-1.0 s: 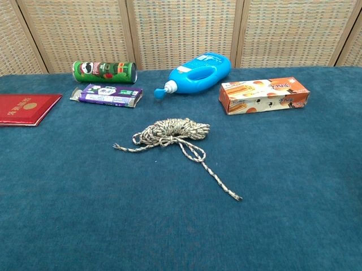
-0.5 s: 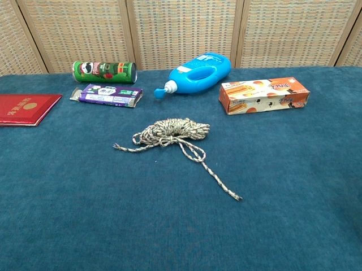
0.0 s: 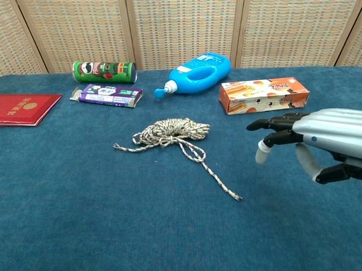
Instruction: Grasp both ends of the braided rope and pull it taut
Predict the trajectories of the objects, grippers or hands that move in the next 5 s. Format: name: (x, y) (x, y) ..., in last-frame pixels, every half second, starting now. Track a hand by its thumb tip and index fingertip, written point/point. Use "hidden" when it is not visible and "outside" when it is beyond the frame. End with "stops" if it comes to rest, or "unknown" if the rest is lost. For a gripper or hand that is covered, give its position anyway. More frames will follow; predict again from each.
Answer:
right robot hand: (299, 145)/(260, 162) (260, 174)/(233, 187) (252, 190)/(231, 202) (262, 173)/(243, 186) (258, 169)/(238, 160) (249, 174)/(238, 161) (240, 180)/(235, 170) (236, 187)/(231, 178) (238, 185)/(237, 180) (237, 180)/(238, 176) (237, 176)/(238, 172)

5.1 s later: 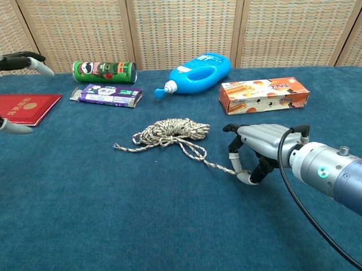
braided rope bundle: (175, 137) (175, 137) (175, 137) (175, 137) (175, 137) (175, 137) (175, 137) (168, 137) (169, 136) (177, 135) (181, 138)
left robot hand: (32, 130)/(53, 75) (104, 134)/(109, 117) (112, 142)/(115, 132) (122, 150)/(126, 141) (127, 149)/(129, 146) (125, 150)/(127, 148) (123, 147)/(125, 145) (100, 133)/(101, 132) (61, 122)/(63, 120) (37, 119)/(39, 118) (33, 128)/(44, 99)
right robot hand: (238, 175)/(239, 172) (239, 174)/(240, 172) (239, 174)/(240, 172) (236, 176)/(237, 173) (238, 176)/(239, 173) (239, 175)/(240, 171) (238, 173)/(240, 170) (250, 161)/(251, 158) (287, 138)/(288, 136) (318, 128)/(318, 125) (323, 127)/(313, 95)

